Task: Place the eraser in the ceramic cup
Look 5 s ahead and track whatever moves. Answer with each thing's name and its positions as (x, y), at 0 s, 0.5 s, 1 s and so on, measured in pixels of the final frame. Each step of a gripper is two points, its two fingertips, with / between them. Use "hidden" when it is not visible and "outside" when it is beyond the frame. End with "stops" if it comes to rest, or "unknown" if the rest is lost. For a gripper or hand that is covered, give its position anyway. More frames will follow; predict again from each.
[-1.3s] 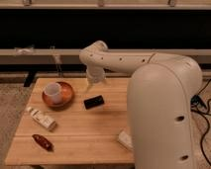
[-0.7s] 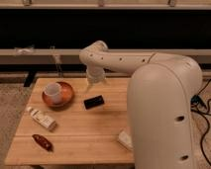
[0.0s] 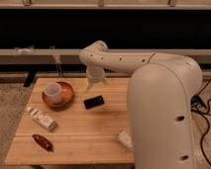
robot's right gripper: (86, 92)/(106, 85) (87, 92)/(106, 85) (88, 95)/(104, 84) (90, 96)/(105, 84) (93, 98)/(105, 83) (91, 102)/(98, 86) (89, 107)/(93, 91) (88, 110)/(92, 94) (89, 109)/(92, 96) (90, 105)/(91, 102) (88, 100)/(89, 99)

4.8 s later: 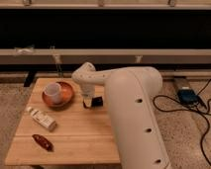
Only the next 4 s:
black eraser: (93, 102) (88, 94) (81, 84) (63, 80) (52, 80) (46, 82) (45, 84) (47, 84) (45, 90)
robot's right gripper: (89, 103)/(89, 102) (85, 95)/(85, 94) (77, 84)/(78, 83) (60, 80)/(60, 79) (50, 81)/(50, 80) (43, 83)/(43, 82) (42, 88)/(42, 80) (44, 92)/(45, 76) (46, 93)/(47, 77)

